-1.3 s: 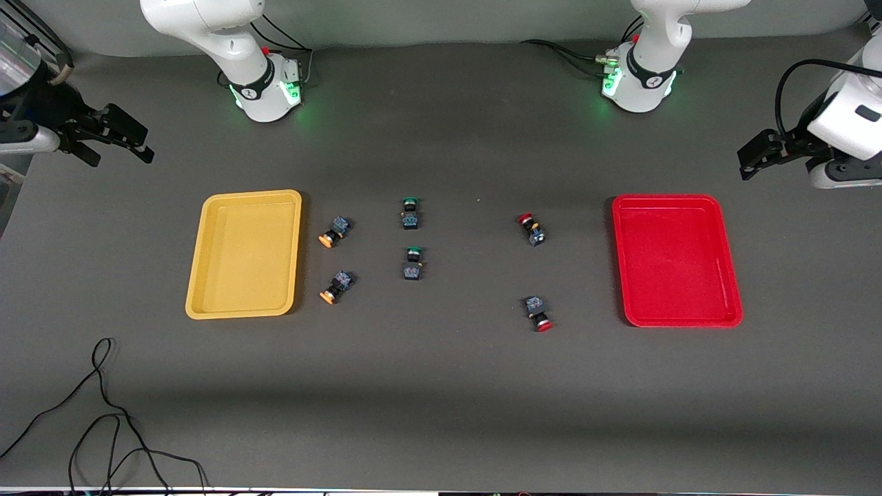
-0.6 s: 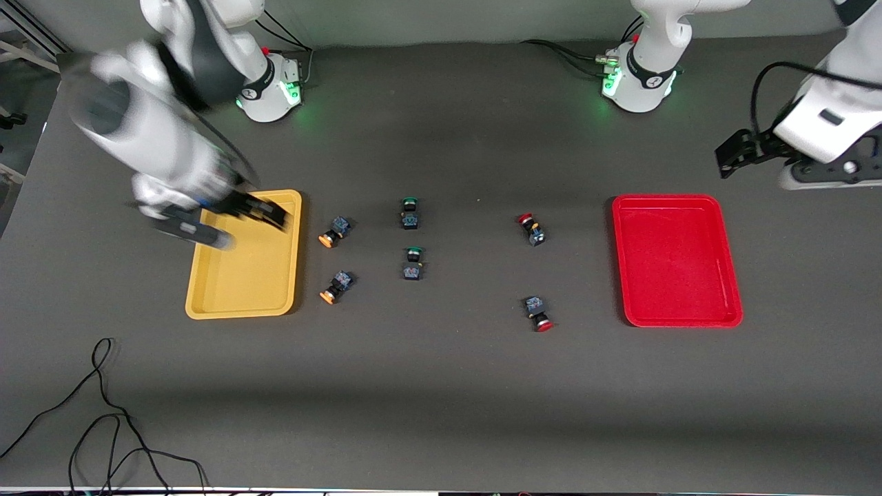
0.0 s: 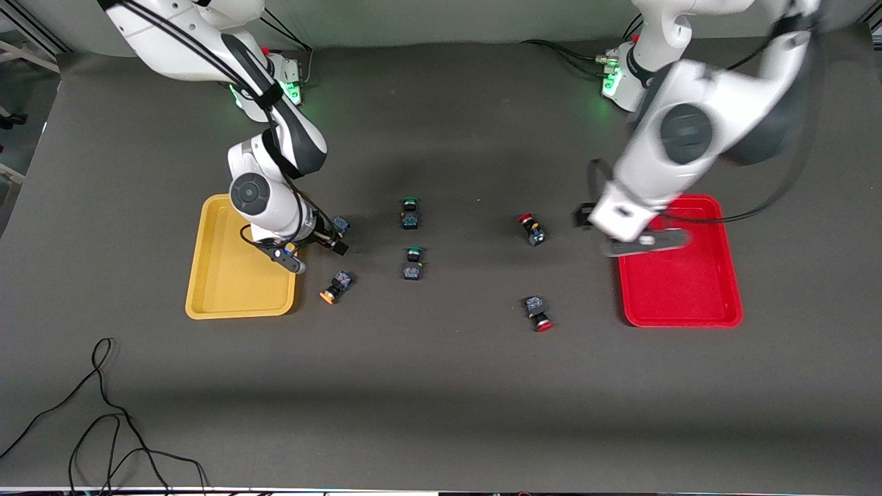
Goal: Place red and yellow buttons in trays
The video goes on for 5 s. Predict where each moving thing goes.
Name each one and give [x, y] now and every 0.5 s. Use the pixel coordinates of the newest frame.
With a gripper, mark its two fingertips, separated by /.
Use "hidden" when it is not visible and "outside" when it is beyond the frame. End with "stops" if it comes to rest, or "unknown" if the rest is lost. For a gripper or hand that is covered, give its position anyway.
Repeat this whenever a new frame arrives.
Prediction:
yellow push button: [333, 231] [333, 231] [310, 236] [282, 242] [263, 246] hidden hidden hidden [255, 248] stops
yellow push button: [336, 287] [336, 287] [336, 287] [336, 287] [336, 287] [336, 287] [329, 285] [299, 282] [261, 282] [273, 288] [273, 288]
red push button: [532, 229] hidden hidden hidden hidden hidden [674, 182] [668, 220] [663, 233] hidden hidden
robot's left gripper: [588, 227]/[633, 219] [514, 239]/[550, 228] [512, 235]/[545, 227] [524, 233]/[536, 230] [554, 206]/[568, 203] [654, 142]/[672, 140] [667, 183]/[683, 182] [662, 227]/[675, 226] [655, 232]/[676, 230] [661, 220]/[706, 217] [552, 269]/[594, 254]
robot's right gripper: [314, 230]/[341, 248] [322, 229]/[342, 243] [321, 235]/[332, 242] [247, 245]/[260, 252] [245, 252]/[275, 266] [313, 281]/[341, 297] [329, 283]/[344, 292] [277, 275]/[292, 284] [248, 278]/[266, 286] [209, 268]/[243, 282] [103, 176]/[150, 178]

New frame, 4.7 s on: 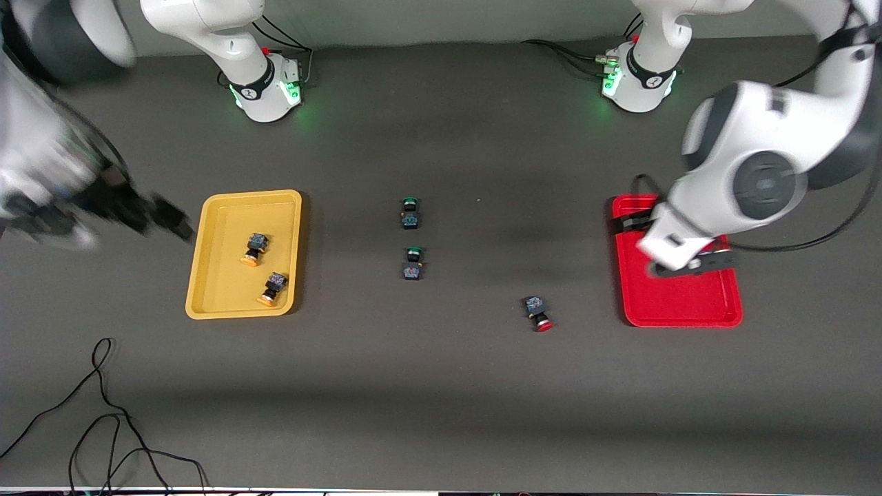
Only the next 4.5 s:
red push button: [537, 314] [537, 314] hidden hidden hidden hidden hidden hidden hidden [682, 281]
robot's left gripper: [624, 228]/[672, 219] [532, 301]/[569, 284] [516, 320]/[546, 306] [527, 317]/[541, 311] [538, 305]/[553, 299] [584, 253]/[603, 247] [693, 249]/[714, 249] [692, 274]/[709, 275] [685, 272]/[721, 275] [709, 236]/[761, 237]
robot's right gripper: [152, 232]/[192, 239] [105, 189]/[154, 190] [102, 203]/[153, 202] stops

